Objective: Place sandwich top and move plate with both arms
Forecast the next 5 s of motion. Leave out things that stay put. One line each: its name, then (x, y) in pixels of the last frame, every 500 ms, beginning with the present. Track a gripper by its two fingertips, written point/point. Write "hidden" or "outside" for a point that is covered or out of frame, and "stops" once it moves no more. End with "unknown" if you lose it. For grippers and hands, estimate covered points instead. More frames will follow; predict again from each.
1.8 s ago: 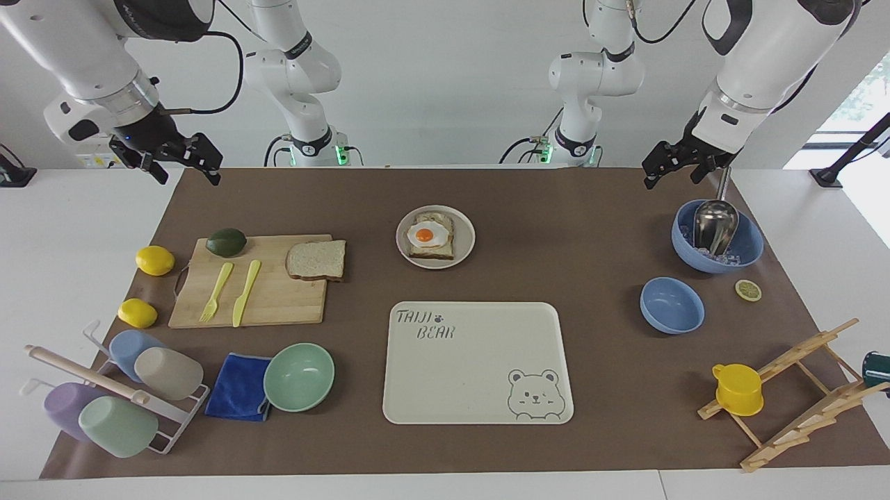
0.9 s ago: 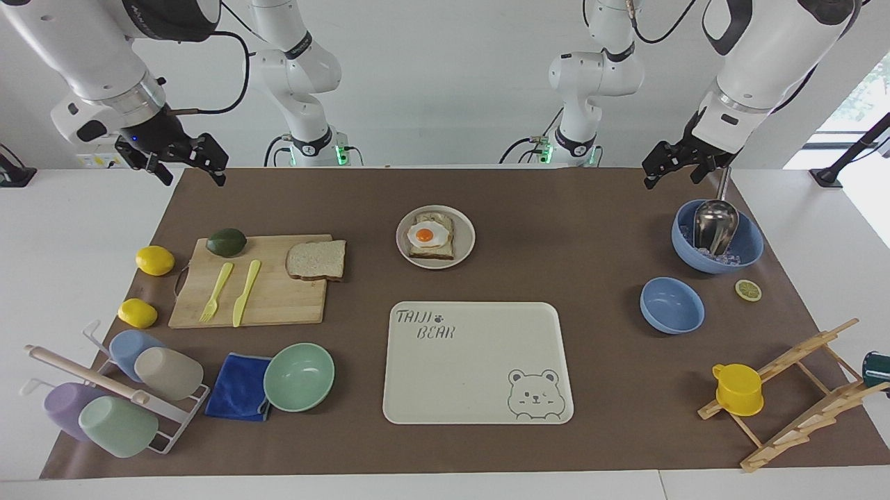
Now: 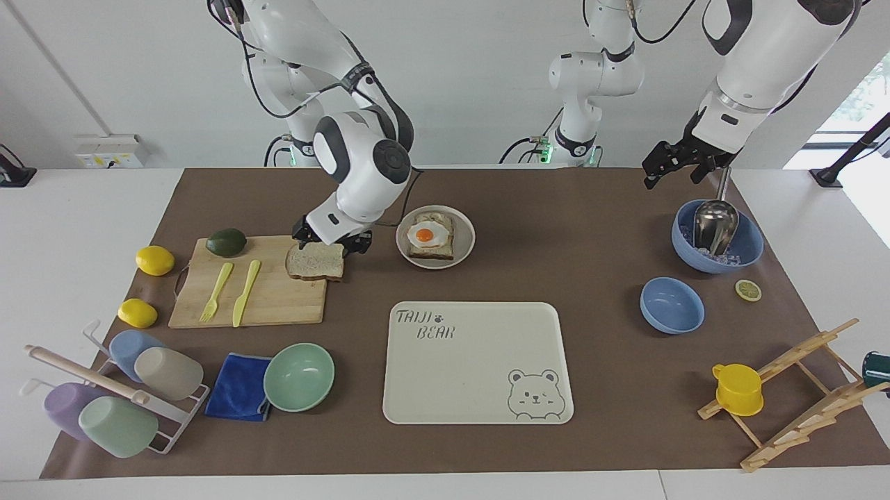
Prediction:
plain bread slice: (316, 260) (316, 260) (316, 260) (314, 260) (308, 261) (303, 257) (325, 239) (362, 233) (396, 237) (419, 239) (424, 232)
robot's right gripper: (303, 246)/(342, 254) (326, 251)/(360, 259) (324, 251)/(356, 259) (320, 252)/(345, 258) (323, 253)/(330, 255) (310, 243)/(315, 244) (328, 219)/(332, 221) (369, 220)/(373, 221) (406, 222)/(410, 223) (422, 224)/(426, 225) (432, 222)/(436, 222)

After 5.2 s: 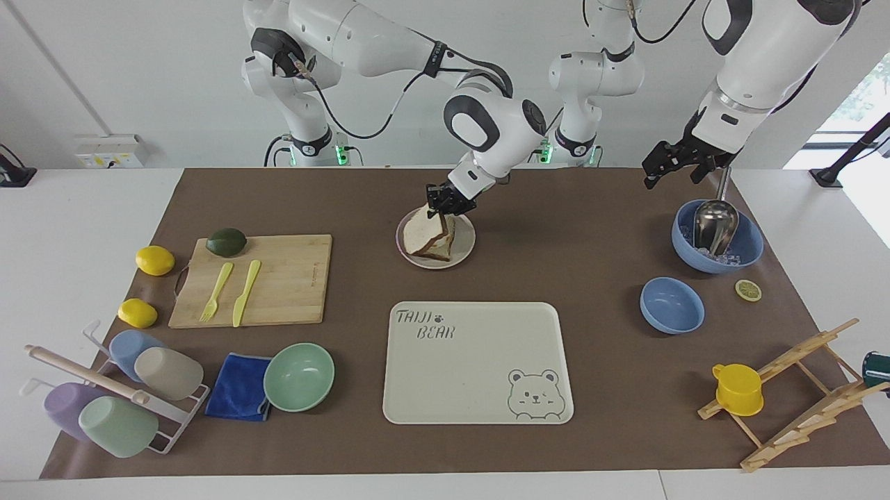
robot's left gripper: (651, 185)/(694, 179) (651, 185)/(694, 179) (651, 185)/(694, 179) (651, 185)/(694, 179) (651, 185)/(694, 179) (651, 185)/(694, 179) (651, 185)/(694, 179) (649, 184)/(692, 179) (591, 204)/(631, 203) (512, 238)/(549, 240) (474, 245)/(508, 249)
robot's right gripper: (429, 216)/(432, 217) (429, 209)/(433, 209) (434, 215)/(438, 216) (443, 220)/(458, 222) (431, 224)/(456, 226) (329, 211)/(366, 215) (222, 188)/(269, 193) (207, 191)/(253, 196) (191, 188)/(238, 192) (169, 189)/(218, 190) (168, 189)/(217, 190)

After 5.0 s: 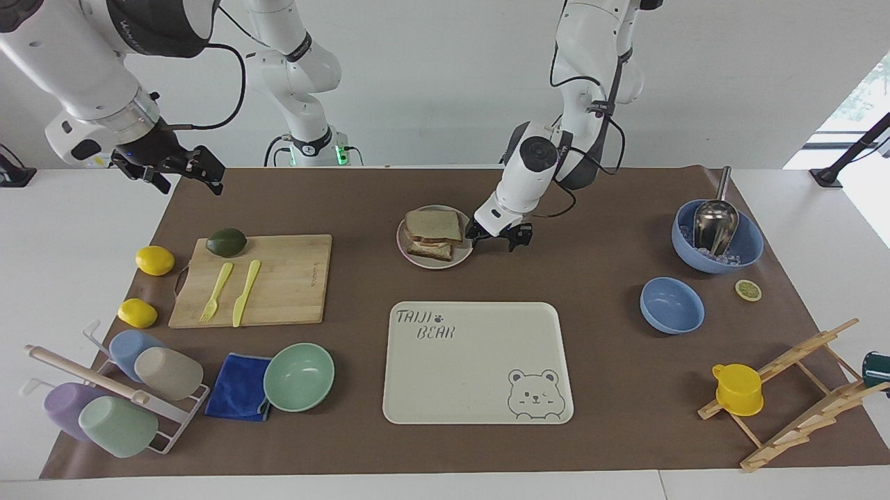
plain bread slice: (434, 225) (434, 225) (434, 225) (435, 226) (439, 231) (451, 237) (475, 252) (487, 287) (486, 323) (485, 337) (485, 343)
round white plate: (435, 237) (435, 237) (435, 237) (438, 238) (441, 242) (456, 248) (480, 263) (492, 297) (493, 333) (491, 348) (489, 354)
bread slice with fried egg: (431, 236) (431, 236) (431, 236) (432, 238) (436, 243) (450, 250) (476, 267) (488, 303) (489, 338) (488, 352) (487, 358)
robot's left gripper: (474, 244)/(507, 248) (464, 236)/(495, 239) (467, 238)/(486, 238) (472, 238)/(478, 238) (475, 238)/(476, 238) (490, 230)/(492, 230) (517, 242)/(518, 242) (540, 279)/(542, 279) (532, 316)/(533, 315) (532, 328)/(533, 327) (528, 334)/(530, 333)

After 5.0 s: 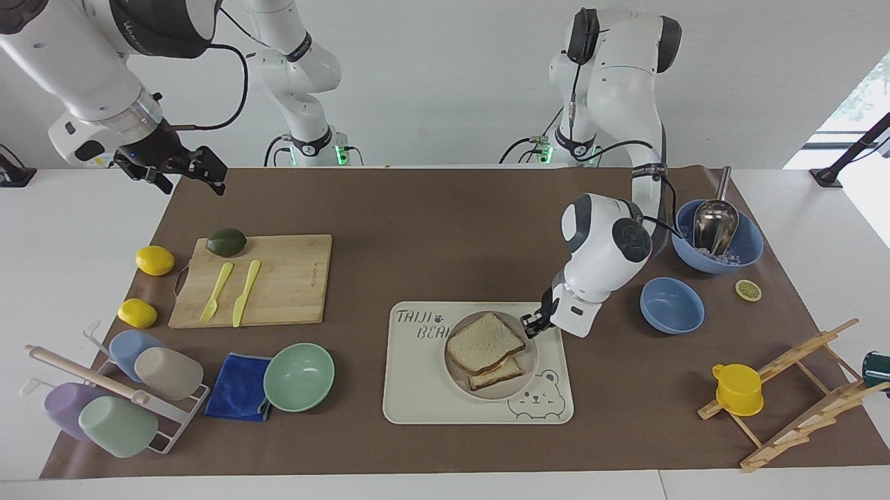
robot's left gripper: (529, 334)/(530, 333) (524, 335)/(538, 331) (591, 314)/(624, 301) (651, 232)/(692, 225) (652, 168)/(694, 163) (645, 184)/(688, 181) stops
robot's right gripper: (171, 190)/(220, 191) (173, 188)/(221, 189) (173, 186)/(221, 187) (206, 189)/(254, 182) (261, 216)/(308, 206) (215, 183)/(264, 179) (203, 176)/(253, 175) (202, 169)/(251, 169) (181, 170)/(230, 171) (177, 171)/(226, 173) (175, 175)/(224, 177)

